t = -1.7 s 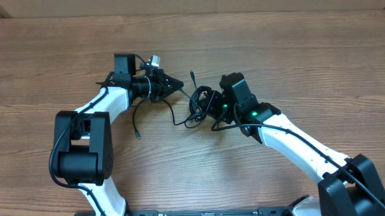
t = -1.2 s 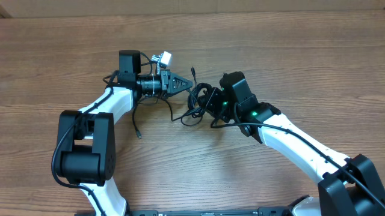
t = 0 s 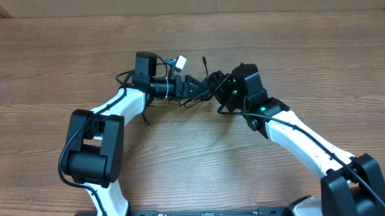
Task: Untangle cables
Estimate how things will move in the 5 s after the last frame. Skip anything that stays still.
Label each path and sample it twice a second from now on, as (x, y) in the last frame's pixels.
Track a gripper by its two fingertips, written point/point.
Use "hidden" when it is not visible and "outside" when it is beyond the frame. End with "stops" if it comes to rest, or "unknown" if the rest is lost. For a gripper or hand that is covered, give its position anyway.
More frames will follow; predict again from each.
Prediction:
tangled black cable bundle: (200, 91) (200, 91) (201, 90) (207, 88) (215, 86) (209, 100) (200, 105) (195, 111) (196, 111) (192, 110) (193, 107)
robot's left gripper: (200, 91)/(208, 88) (186, 86)/(192, 80) (184, 87)/(188, 85) (196, 93)/(196, 93) (190, 93)/(197, 91) (187, 93)/(195, 90) (192, 88)/(198, 86) (191, 88)/(197, 85) (186, 86)/(192, 83) (187, 85)/(190, 83) (189, 83)/(189, 83)
robot's right gripper: (210, 85)/(210, 85) (212, 86)/(212, 86) (212, 86)/(212, 86) (221, 75)/(221, 75) (226, 81)/(226, 81) (219, 97)/(219, 98) (209, 103)/(209, 103) (207, 111)/(207, 111) (206, 107)/(206, 107) (200, 109)/(201, 109) (201, 106)/(201, 106)

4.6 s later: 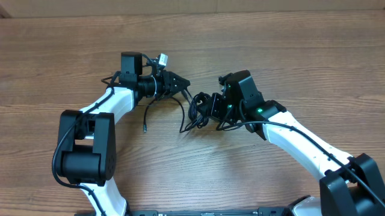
tangled black cable bundle: (191, 110) (193, 106) (195, 102) (201, 95) (207, 90) (211, 87) (211, 86) (210, 85) (209, 85) (208, 86) (206, 89)
robot's left gripper: (187, 85)/(189, 83) (189, 83)/(189, 83) (202, 87)/(202, 87) (208, 91)/(210, 90) (205, 91)/(212, 88) (202, 91)/(207, 88) (197, 90)/(207, 86) (181, 88)/(190, 79) (183, 89)/(192, 81) (197, 100)/(200, 94) (197, 110)/(204, 103)
robot's right gripper: (200, 109)/(200, 109) (200, 104)/(200, 105) (203, 96)/(203, 96) (213, 87)/(214, 87) (216, 86)/(217, 86) (222, 81)/(222, 81) (220, 80)/(220, 80) (217, 81)/(217, 81) (215, 82)/(215, 82) (214, 81)/(214, 81) (213, 80)/(213, 80)

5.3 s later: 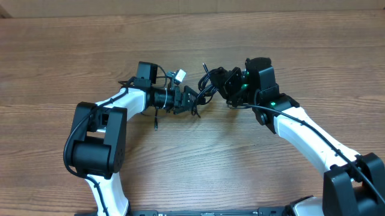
tangled black cable bundle: (206, 89) (205, 91) (204, 96) (204, 104) (209, 111) (214, 118) (217, 120) (220, 123) (221, 123) stops
robot's left gripper: (197, 106)/(205, 100) (200, 105)/(207, 99) (206, 120)/(213, 116) (193, 131)/(201, 128) (179, 127)/(186, 125) (165, 121)/(172, 119) (163, 118)/(166, 117) (163, 117)/(164, 117) (156, 110)/(156, 110) (147, 104)/(147, 104) (149, 104)/(149, 104)
robot's right gripper: (213, 80)/(213, 80) (212, 79)/(213, 79) (212, 76)/(212, 76) (212, 77)/(213, 77) (218, 84)/(218, 84) (234, 96)/(234, 96) (239, 106)/(247, 112) (239, 117)/(264, 131) (236, 123)/(248, 130) (218, 145)/(218, 145) (215, 150)/(215, 150)

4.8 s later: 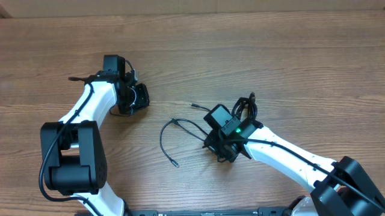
tangled black cable bundle: (224, 122) (225, 121) (227, 120) (230, 123) (230, 125) (230, 124) (230, 123) (230, 123) (230, 124) (219, 115) (205, 99)
robot's right gripper: (214, 149)/(214, 149) (209, 148)/(209, 148) (201, 136)/(201, 136) (216, 114)/(217, 114) (212, 128)/(214, 129) (209, 141)/(224, 136) (206, 137)/(225, 120) (211, 143)/(228, 125) (216, 142)/(217, 141) (201, 123)/(201, 123) (181, 91)/(182, 91)

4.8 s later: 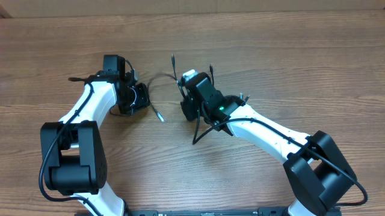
tangled black cable bundle: (207, 99) (203, 98) (204, 98) (204, 98) (204, 98) (202, 98) (198, 98) (198, 98) (197, 99) (197, 99) (193, 104)
robot's left gripper: (149, 104)/(149, 104) (138, 105)/(139, 104) (149, 104)/(153, 101) (170, 103)/(175, 101) (175, 104)/(180, 103) (176, 104)/(179, 103) (168, 103)/(172, 102) stops
robot's right gripper: (187, 101)/(187, 101) (182, 91)/(191, 89) (222, 93)/(241, 97) (226, 96)/(236, 99) (226, 102)/(238, 107) (208, 114)/(220, 119) (182, 129)/(195, 133) (204, 105)/(222, 109) (206, 95)/(226, 90) (211, 103)/(222, 99) (214, 119)/(225, 117)

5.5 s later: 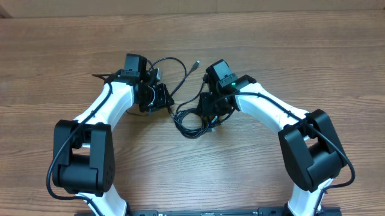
robot's left gripper: (168, 104)/(173, 102) (169, 106)/(174, 104) (173, 123)/(173, 122) (176, 132)/(180, 130) (176, 126)/(181, 123) (179, 128)/(183, 126) (181, 128)/(186, 126) (183, 128)/(189, 124) (184, 127)/(184, 127) (182, 120)/(182, 120) (174, 120)/(180, 118)
robot's right gripper: (199, 111)/(206, 111) (195, 116)/(205, 117) (198, 117)/(203, 118) (197, 118)/(202, 119) (195, 115)/(203, 116) (197, 114)/(206, 116) (197, 114)/(206, 116) (196, 113)/(206, 116) (201, 119)/(206, 120) (196, 119)/(196, 119) (193, 115)/(193, 115)

